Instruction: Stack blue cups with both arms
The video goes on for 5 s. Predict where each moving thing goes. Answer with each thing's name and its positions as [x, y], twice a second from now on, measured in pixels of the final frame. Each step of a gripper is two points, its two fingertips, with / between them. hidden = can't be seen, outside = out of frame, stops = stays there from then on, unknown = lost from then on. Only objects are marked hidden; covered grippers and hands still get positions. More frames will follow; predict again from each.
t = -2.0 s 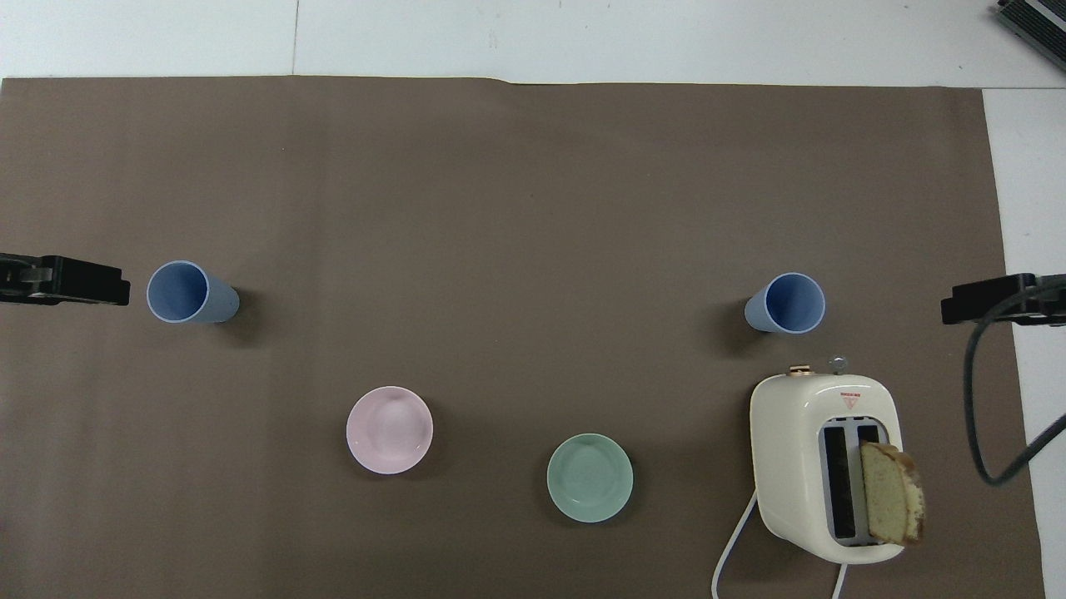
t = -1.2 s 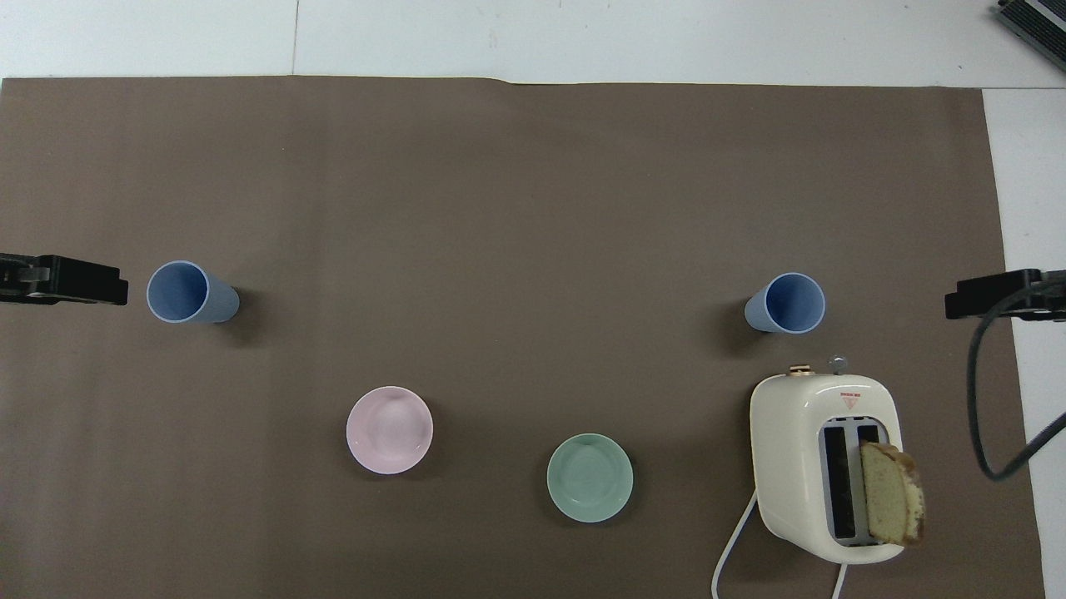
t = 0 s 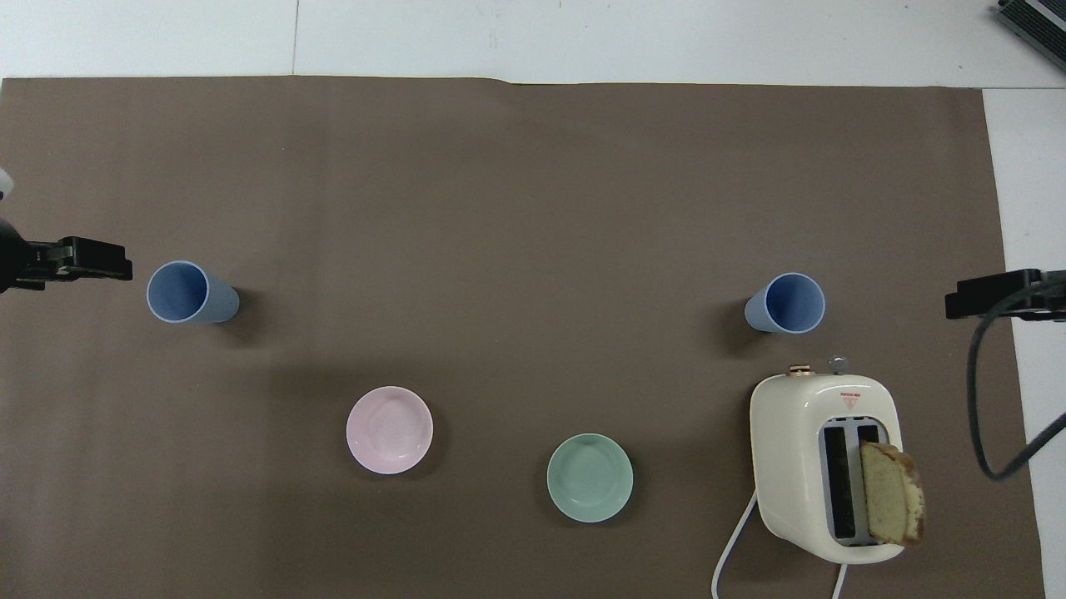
blue cup: [192, 295] [192, 295] [192, 294] [194, 291] [190, 244] [346, 242] [448, 273] [498, 300] [507, 311] stops
robot's left gripper: [121, 270]/[44, 284] [178, 290]/[113, 302] [191, 298]/[132, 310] [167, 295]/[161, 296] [159, 242]/[156, 243] [319, 251]/[316, 252] [446, 286]/[443, 287] [479, 307]/[476, 308] [488, 311]/[472, 315] [441, 254]/[379, 276] [295, 254]/[221, 266]
robot's right gripper: [1055, 309]/[955, 306] [1055, 309]/[955, 306] [1055, 309]/[955, 306] [1055, 309]/[955, 306] [1055, 309]/[955, 306] [1055, 309]/[955, 306] [1055, 309]/[955, 306] [1055, 309]/[955, 306] [1055, 309]/[955, 306] [1015, 298]/[922, 295] [919, 293]/[846, 290]

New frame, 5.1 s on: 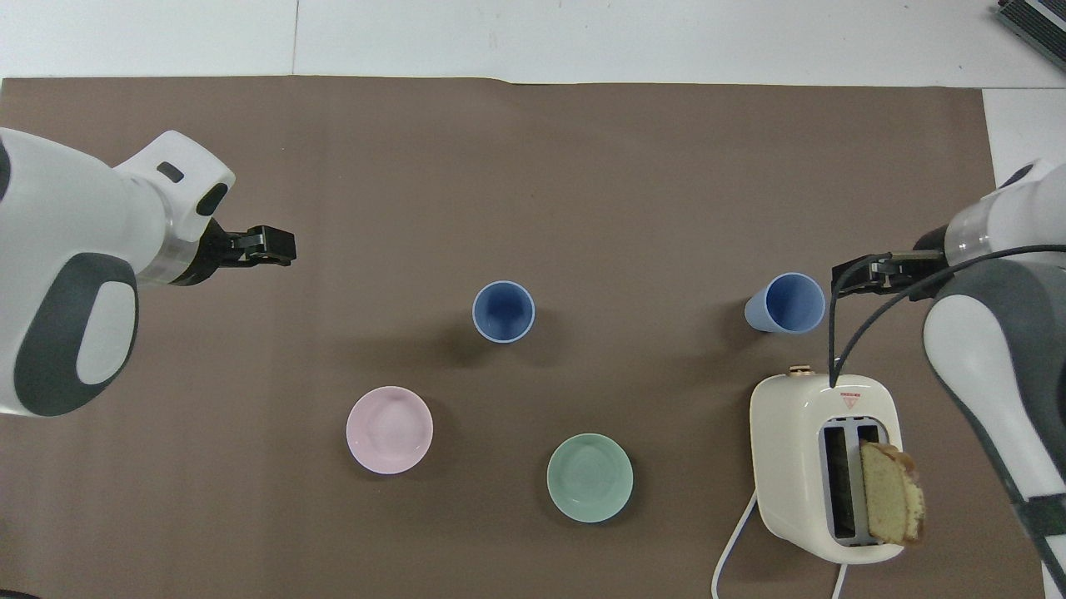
blue cup: [786, 304] [786, 304] [786, 304] [785, 302] [771, 280] [724, 245] [645, 236] [562, 251] [513, 267] [500, 273] [497, 276]
robot's left gripper: [281, 255]/[207, 266] [212, 269]/[129, 270] [158, 269]/[63, 270] [148, 273]/[53, 274] stops
robot's right gripper: [907, 292]/[836, 290] [859, 284]/[797, 282] [849, 291]/[791, 289] [813, 293]/[796, 292] [805, 280]/[802, 280] [758, 244]/[755, 243] [679, 229]/[675, 229] [602, 251]/[598, 251] [538, 274]/[534, 274] [538, 277]/[535, 277] [530, 281]/[527, 281]

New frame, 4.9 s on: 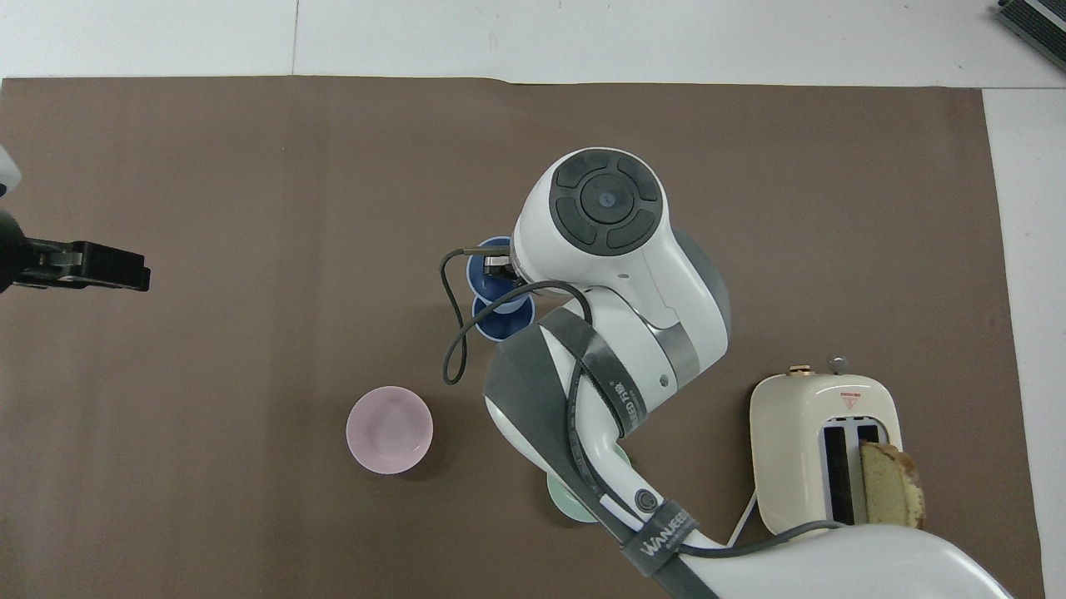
blue cup: [500, 273] [490, 283] [494, 287] [498, 283] [499, 290] [500, 299] [503, 308] stops
robot's right gripper: [535, 278]/[532, 278] [526, 293]/[523, 293] [531, 287]/[528, 286] [535, 283]/[532, 283] [534, 292]/[531, 292] [538, 295]/[528, 294] [559, 293]/[511, 290] [619, 278]/[548, 274] [760, 239]/[679, 241] [903, 230]/[809, 233] [929, 249]/[832, 249]

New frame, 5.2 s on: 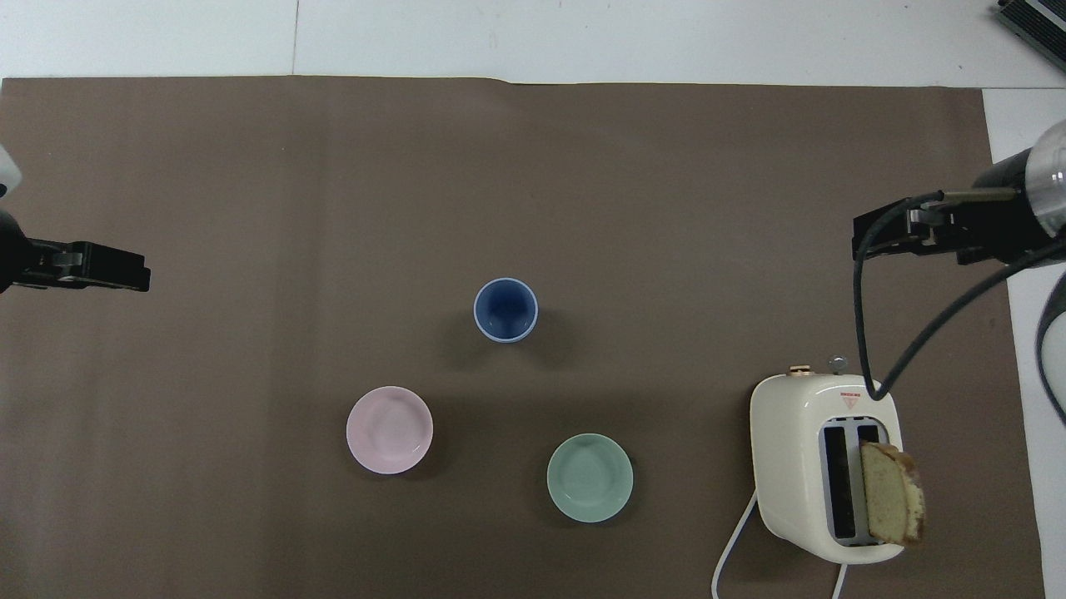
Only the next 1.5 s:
robot's right gripper: [956, 252]/[859, 249] [991, 274]/[890, 270] [1002, 293]/[900, 288] [1006, 292]/[903, 287]

